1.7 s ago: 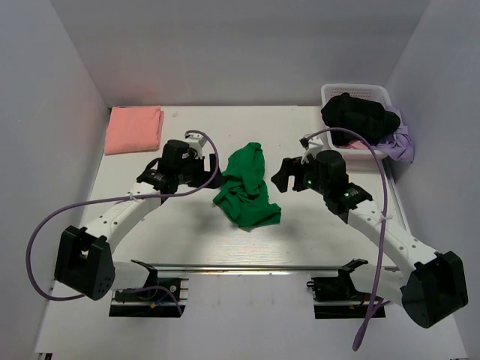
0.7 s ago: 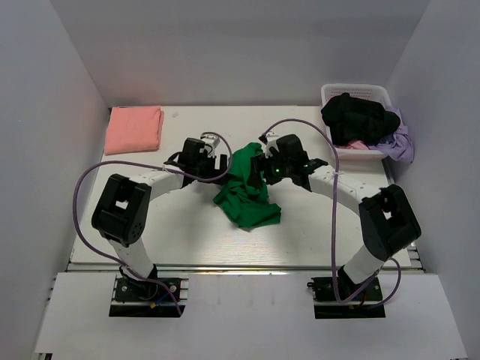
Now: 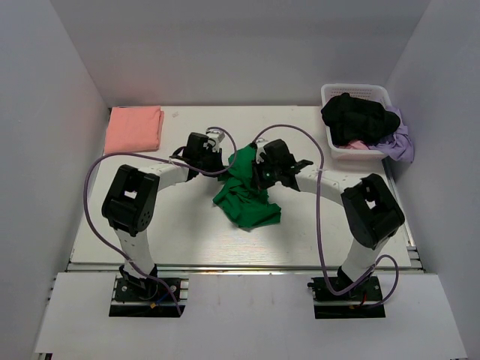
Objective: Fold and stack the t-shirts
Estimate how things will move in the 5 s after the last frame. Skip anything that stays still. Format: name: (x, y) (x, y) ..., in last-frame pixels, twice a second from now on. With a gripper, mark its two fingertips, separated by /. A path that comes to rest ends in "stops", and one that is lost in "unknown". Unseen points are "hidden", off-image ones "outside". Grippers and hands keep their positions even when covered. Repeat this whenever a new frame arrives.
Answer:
green t-shirt: (246, 191) (248, 170) (249, 138) (250, 95) (252, 118) (253, 159) (251, 196) stops
robot's left gripper: (225, 172)/(225, 172) (213, 141)/(213, 141) (196, 88)/(196, 88) (156, 28)/(156, 28) (127, 49)/(127, 49) (141, 49)/(141, 49) (199, 112)/(215, 116) (188, 109)/(210, 112) (171, 166)/(195, 163) (164, 203)/(185, 197) (175, 202)/(178, 201)
robot's right gripper: (251, 184)/(251, 184) (273, 146)/(273, 146) (304, 90)/(304, 90) (343, 30)/(343, 30) (368, 35)/(368, 35) (353, 46)/(353, 46) (280, 117)/(286, 116) (270, 115)/(291, 111) (278, 163)/(299, 161) (286, 192)/(307, 192) (290, 202)/(311, 203)

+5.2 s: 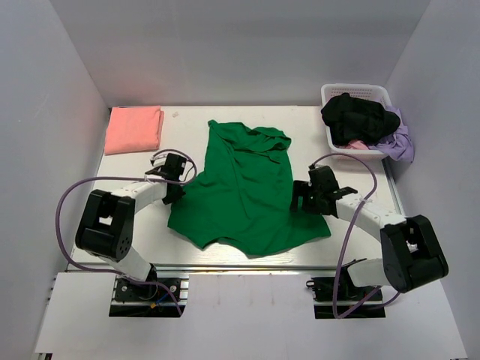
green t-shirt: (246, 198) (241, 200) (240, 201) (240, 202) (244, 198) (249, 190) (238, 184) (236, 184) (236, 184) (236, 182) (237, 178)
robot's left gripper: (172, 199)/(172, 199) (152, 198)/(152, 198) (151, 197)/(170, 185) (182, 195)/(201, 184) (200, 210)/(219, 201) (192, 185)/(212, 176) (198, 133)/(216, 127) (198, 130)/(219, 129) (203, 197)/(224, 197) (191, 197)/(213, 196) (189, 189)/(211, 189)
robot's right gripper: (291, 208)/(313, 210) (298, 208)/(317, 215) (287, 207)/(307, 210) (246, 167)/(263, 161) (240, 156)/(258, 154) (279, 153)/(298, 158) (276, 195)/(296, 198) (283, 184)/(305, 183) (299, 210)/(306, 210) (322, 195)/(322, 195) (328, 190)/(331, 191)

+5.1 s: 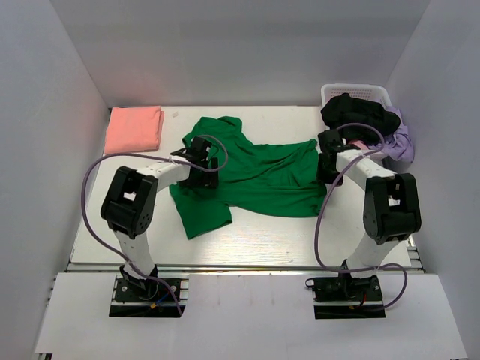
green t-shirt: (238, 176) (238, 176) (238, 176) (238, 176) (241, 173) (241, 159) (237, 145) (232, 145) (229, 160) (227, 177) (232, 182)
robot's left gripper: (190, 186)/(212, 185) (185, 176)/(209, 173) (174, 226)/(198, 221) (183, 224)/(197, 219) (195, 207)/(195, 207) (177, 163)/(177, 163) (146, 101)/(146, 101) (106, 76)/(106, 76) (80, 82)/(80, 82) (95, 92)/(95, 92) (179, 94)/(179, 94)
robot's right gripper: (323, 184)/(333, 185) (315, 180)/(338, 184) (309, 204)/(327, 208) (321, 207)/(321, 207) (322, 201)/(322, 201) (333, 186)/(333, 186) (358, 116)/(358, 116) (396, 91)/(396, 91) (412, 121)/(412, 121) (398, 136)/(398, 136) (339, 139)/(339, 139)

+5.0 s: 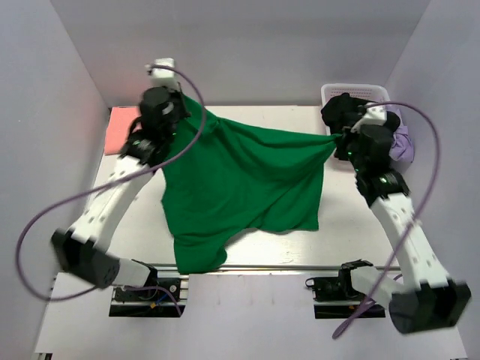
robot's left gripper: (179, 94)/(179, 94) (187, 108)/(187, 108) (180, 103)/(200, 99) (189, 126)/(210, 124) (194, 165)/(213, 161) (191, 165)/(210, 161) (191, 165)/(210, 161) (188, 165)/(208, 162) (185, 167)/(205, 163) (189, 169)/(209, 166) (188, 145)/(208, 142)
robot's right gripper: (338, 139)/(338, 139) (317, 132)/(317, 132) (295, 117)/(316, 117) (296, 161)/(316, 164) (296, 196)/(315, 199) (299, 200)/(317, 203) (301, 204)/(311, 205) (315, 210)/(315, 210) (333, 236)/(333, 236) (321, 209)/(333, 213) (302, 167)/(311, 170)

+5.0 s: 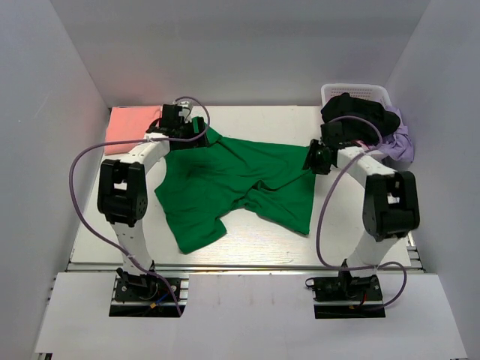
green t-shirt: (229, 187) (229, 187) (229, 187) (228, 183) (224, 178) (223, 177) (224, 177) (228, 181) (232, 186) (235, 190) (235, 188)
robot's left gripper: (188, 146)/(208, 144) (192, 152)/(205, 151) (198, 152)/(198, 152) (198, 151)/(198, 151) (198, 153)/(198, 153) (199, 154)/(199, 154) (199, 156)/(199, 156) (196, 156)/(196, 156) (196, 156)/(196, 156) (189, 151)/(209, 151) (189, 170)/(209, 169)
robot's right gripper: (304, 168)/(313, 172) (275, 170)/(282, 169) (257, 182)/(264, 176) (258, 168)/(258, 168) (243, 146)/(247, 142) (261, 167)/(270, 162) (265, 178)/(266, 177) (289, 202)/(289, 202) (300, 238)/(313, 236) (294, 205)/(312, 205) (289, 171)/(305, 173)

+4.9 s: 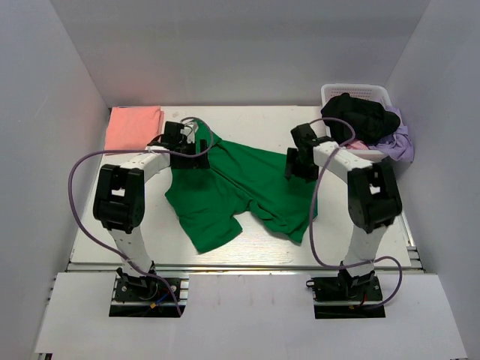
green t-shirt: (235, 190) (237, 184) (236, 176) (236, 175) (236, 175) (236, 175) (237, 176) (241, 184) stops
robot's left gripper: (189, 167)/(209, 167) (186, 169)/(206, 169) (185, 164)/(204, 167) (211, 138)/(228, 144) (280, 156)/(294, 168) (273, 156)/(289, 168) stops
robot's right gripper: (290, 179)/(306, 181) (291, 151)/(306, 153) (285, 134)/(301, 134) (296, 154)/(318, 156) (302, 205)/(320, 209) (308, 208)/(317, 210) (308, 209)/(308, 209) (317, 235)/(329, 239) (308, 216)/(321, 218) (306, 203)/(311, 204) (311, 205)/(311, 205)

